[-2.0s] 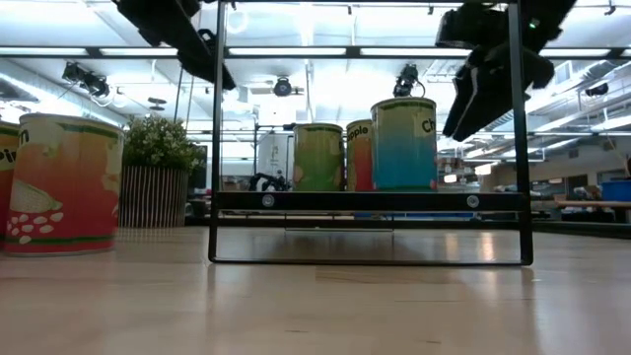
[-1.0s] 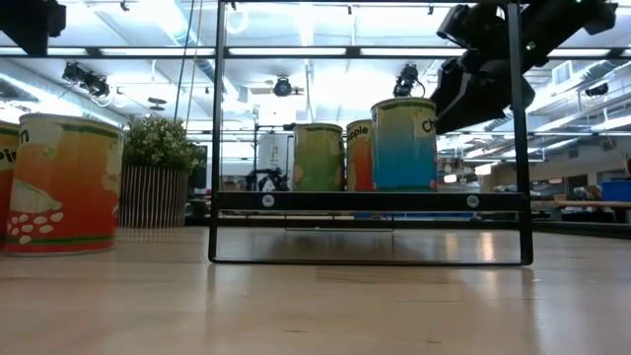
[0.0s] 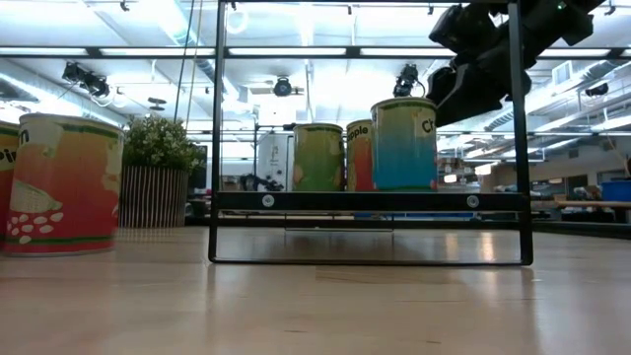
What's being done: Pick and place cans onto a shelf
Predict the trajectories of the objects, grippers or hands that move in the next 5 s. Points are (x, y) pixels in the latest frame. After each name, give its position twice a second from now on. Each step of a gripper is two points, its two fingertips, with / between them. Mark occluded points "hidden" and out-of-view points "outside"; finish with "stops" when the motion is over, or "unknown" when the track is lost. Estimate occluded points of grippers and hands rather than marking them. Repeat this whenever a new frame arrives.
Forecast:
orange pineapple can: (2, 185) (2, 185) (2, 185) (2, 185) (57, 165) (148, 131) (240, 98) (263, 114) (287, 130) (311, 147) (311, 147)
robot's left gripper: outside outside outside outside outside (67, 104)/(62, 108) (228, 105)/(248, 84) (290, 143)/(320, 118) (302, 155)/(335, 132) (295, 151)/(324, 138) (294, 108)/(321, 91)
robot's right gripper: (423, 126)/(408, 123) (432, 153)/(419, 146) (427, 146)/(414, 141) (425, 143)/(412, 139) (425, 141)/(411, 138) (421, 137)/(409, 134) (422, 138)/(409, 135) (424, 141)/(410, 137) (427, 142)/(411, 139) (426, 140)/(410, 137) (434, 139)/(417, 138)

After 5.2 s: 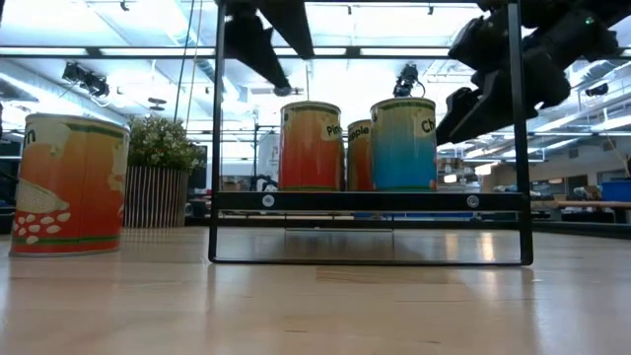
orange corn can: (71, 184) (71, 184) (71, 184) (71, 184) (71, 184) (80, 185) (105, 186) (134, 171) (200, 123) (253, 117) (268, 128)
blue and yellow can: (404, 145) (403, 145) (392, 146) stops
robot's left gripper: (286, 88)/(313, 62) (208, 94)/(226, 61) (125, 85)/(124, 44) outside outside (35, 208)/(39, 191) (94, 206)/(103, 188) (128, 195)/(126, 185) (196, 128)/(191, 102) (257, 135)/(254, 102) (263, 154)/(264, 120)
robot's right gripper: (450, 142)/(429, 145) (434, 142)/(420, 140) (430, 150)/(422, 141) (442, 138)/(431, 131) (441, 137)/(430, 130) (440, 136)/(429, 129) (439, 134)/(429, 128) (439, 134)/(428, 128) (438, 133)/(428, 127) stops

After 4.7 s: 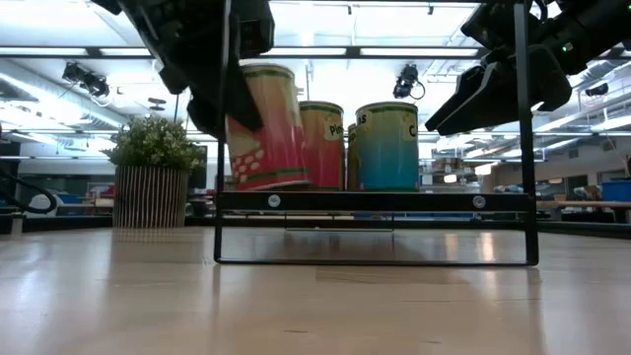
orange corn can: (264, 127) (270, 128) (273, 129) (273, 129) (280, 129) (297, 128) (297, 128) (314, 127) stops
robot's left gripper: (257, 156)/(257, 128) (264, 152)/(262, 118) (260, 134)/(253, 97) (251, 140)/(243, 106) (222, 157)/(217, 145) (245, 146)/(251, 128) (234, 138)/(237, 117) (286, 57)/(283, 29) (292, 30)/(287, 3) (282, 52)/(275, 28) (239, 52)/(236, 32)
robot's right gripper: (437, 131)/(427, 126) (436, 129)/(426, 124) (436, 129)/(426, 124) (436, 129)/(426, 124) (436, 129)/(426, 124) (436, 128)/(425, 124) (442, 120)/(430, 117) (434, 111)/(423, 109) (428, 98)/(421, 100) (430, 89)/(425, 93) (426, 65)/(416, 87)

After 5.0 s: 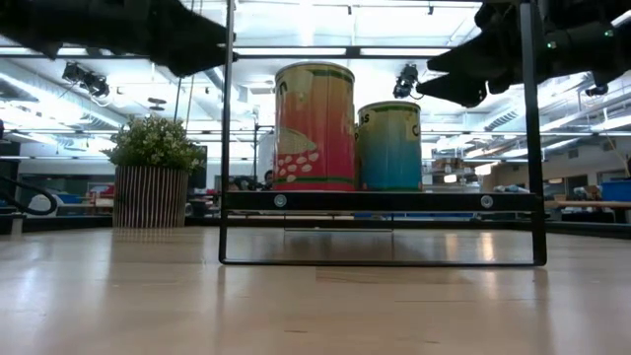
robot's left gripper: (239, 52)/(236, 32) (195, 39)/(194, 24) (180, 33)/(178, 20) (172, 33)/(168, 21) (161, 19)/(155, 7) (166, 49)/(161, 41) (168, 88)/(163, 81) stops
robot's right gripper: (426, 65)/(416, 87) (442, 43)/(437, 68) (462, 64)/(461, 90) (468, 56)/(468, 82) stops

